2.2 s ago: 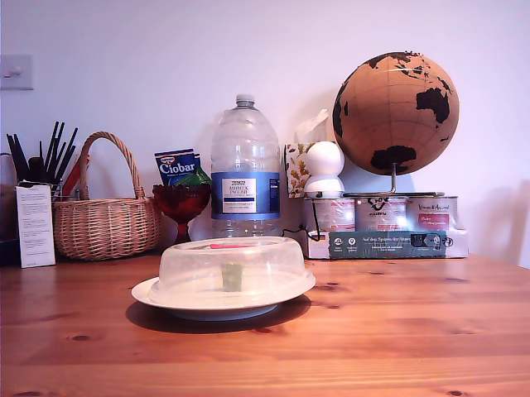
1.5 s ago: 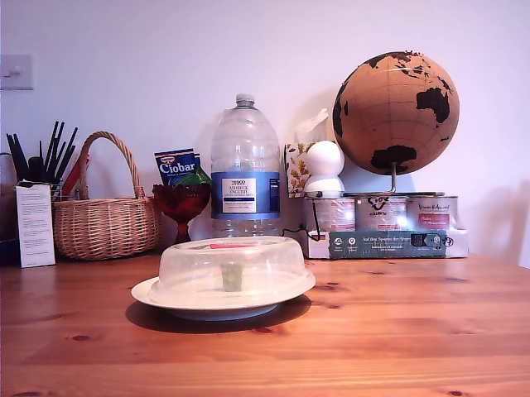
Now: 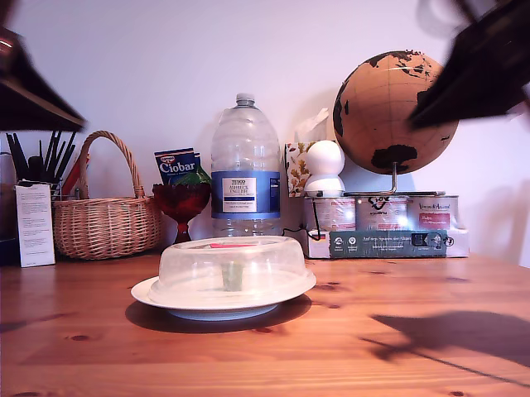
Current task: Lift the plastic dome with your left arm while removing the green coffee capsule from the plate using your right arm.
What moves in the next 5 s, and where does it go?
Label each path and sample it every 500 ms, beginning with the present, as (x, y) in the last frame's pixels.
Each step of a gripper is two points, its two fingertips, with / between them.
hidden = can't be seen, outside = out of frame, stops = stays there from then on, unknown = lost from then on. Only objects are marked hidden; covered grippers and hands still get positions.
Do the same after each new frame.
clear plastic dome with red handle: (231, 272) (231, 272) (231, 272) (231, 272) (231, 272) (218, 273) (213, 274) (205, 275) (197, 275) stops
left gripper: (83, 128)/(85, 123) (146, 169)/(161, 148) (189, 200)/(215, 169) (203, 217)/(235, 186) (212, 232)/(248, 203) (204, 243)/(241, 216) (200, 246)/(237, 219) (192, 244)/(230, 218) (183, 241)/(223, 216) (177, 236)/(218, 211) (171, 231)/(213, 207)
right gripper: (409, 127)/(407, 122) (353, 165)/(350, 161) (318, 200)/(315, 195) (317, 230)/(313, 225) (310, 242)/(307, 237) (295, 258)/(291, 253) (291, 261)/(287, 256) (289, 261)/(286, 256) (286, 256)/(282, 251) (273, 239)/(270, 234) (260, 222)/(257, 217)

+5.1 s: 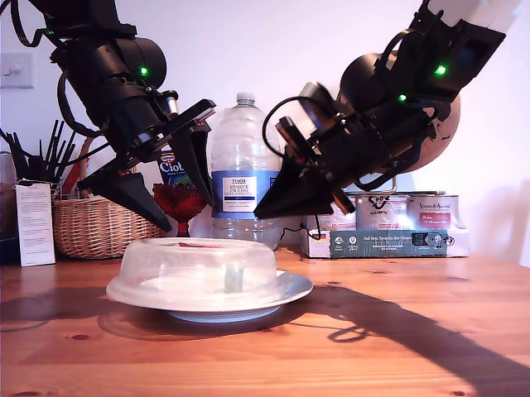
left gripper: (170, 230)/(212, 206) (173, 230)/(216, 207) (178, 231)/(221, 206) (178, 237)/(222, 212) (180, 241)/(224, 217) (182, 240)/(226, 217) (177, 243)/(222, 221) (187, 246)/(229, 225) (203, 246)/(224, 235) (211, 246)/(226, 239) (218, 246)/(229, 241)
right gripper: (258, 218)/(254, 213) (231, 228)/(227, 222) (238, 233)/(235, 228) (238, 241)/(235, 236) (238, 247)/(235, 242) stops

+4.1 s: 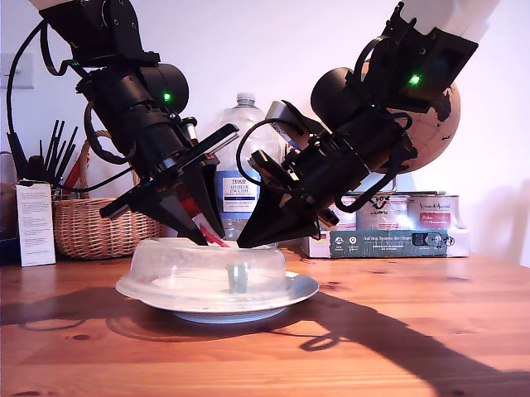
clear plastic dome with red handle: (206, 275) (207, 275) (207, 275) (209, 275) (214, 275) (216, 273) (217, 260) (216, 214) (167, 210) (115, 209) (107, 207)
left gripper: (206, 246)/(224, 237) (213, 246)/(227, 239) (219, 246)/(230, 241) (225, 246)/(233, 242) (227, 246)/(236, 241) (228, 244)/(237, 239) (227, 229)/(236, 223) (223, 184)/(232, 179) (175, 183)/(184, 178) (125, 183)/(134, 180) (118, 183)/(127, 180)
right gripper: (240, 247)/(237, 242) (240, 248)/(237, 243) (241, 248)/(237, 243) (243, 248)/(239, 243) (252, 245)/(248, 240) (285, 235)/(282, 230) (308, 233)/(304, 229) (314, 239)/(310, 234) (287, 242)/(283, 237) (258, 245)/(254, 240) (248, 265)/(247, 257)

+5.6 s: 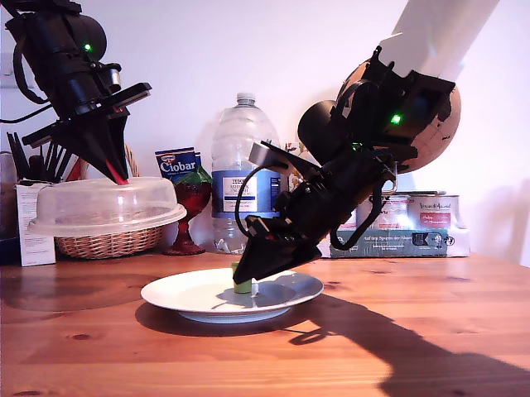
clear plastic dome with red handle: (108, 207) (110, 206) (112, 205) (112, 205) (112, 205) (112, 205) (112, 205) (113, 205) (116, 204) (120, 203) (134, 202)
green coffee capsule: (243, 278) (242, 278) (240, 276) (240, 261) (279, 244) (346, 254) (386, 267) (396, 271) stops
left gripper: (118, 183)/(128, 179) (121, 182)/(130, 178) (123, 181)/(132, 177) (123, 181)/(132, 177) (123, 181)/(132, 177) (123, 181)/(132, 177) (123, 181)/(132, 177) (124, 181)/(133, 176) (125, 180)/(135, 176) (130, 179)/(139, 175) (142, 177)/(151, 172)
right gripper: (235, 283)/(241, 270) (228, 279)/(230, 271) (225, 278)/(226, 271) (225, 263)/(228, 258) (267, 246)/(274, 242) (334, 256)/(345, 252) (372, 269)/(387, 267) (382, 278)/(401, 277) (383, 280)/(408, 278) (378, 263)/(406, 262) (364, 232)/(390, 231)

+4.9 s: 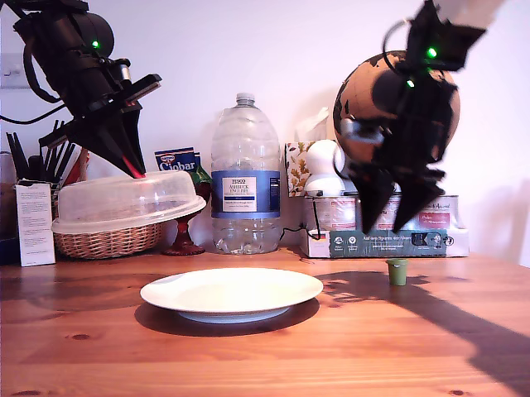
clear plastic dome with red handle: (128, 203) (160, 199) (192, 196) (223, 236) (226, 255) (230, 262) (229, 266) (230, 268) (231, 272) stops
left gripper: (136, 178)/(145, 173) (166, 174)/(175, 169) (195, 170)/(205, 165) (229, 209)/(238, 204) (236, 228)/(245, 223) (242, 234)/(251, 229) (242, 237)/(251, 232) (242, 239)/(251, 234) (241, 239)/(252, 234) (238, 239)/(254, 234) (238, 232)/(255, 226)
right gripper: (366, 234)/(394, 232) (355, 223)/(371, 223) (344, 213)/(348, 213) (326, 179)/(329, 181) (322, 164)/(325, 167) stops

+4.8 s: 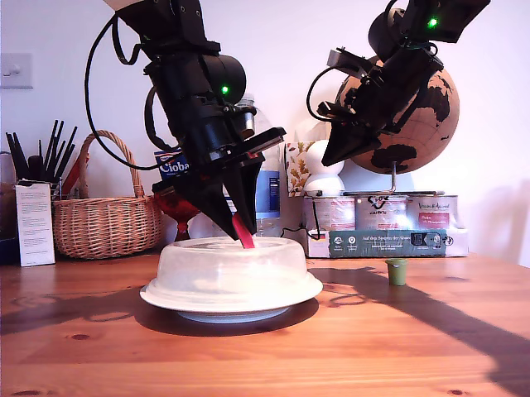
left gripper: (236, 240)/(254, 233) (242, 219)/(255, 214) (247, 199)/(256, 195) (246, 157)/(251, 154) (235, 91)/(238, 87) (212, 45)/(215, 41) (172, 12)/(176, 7) outside outside outside outside
right gripper: (322, 162)/(325, 165) (320, 162)/(323, 165) (317, 161)/(320, 165) (319, 147)/(322, 150) (333, 107)/(336, 110) (352, 64)/(355, 68) (367, 25)/(370, 30) outside outside outside (440, 77)/(445, 84)

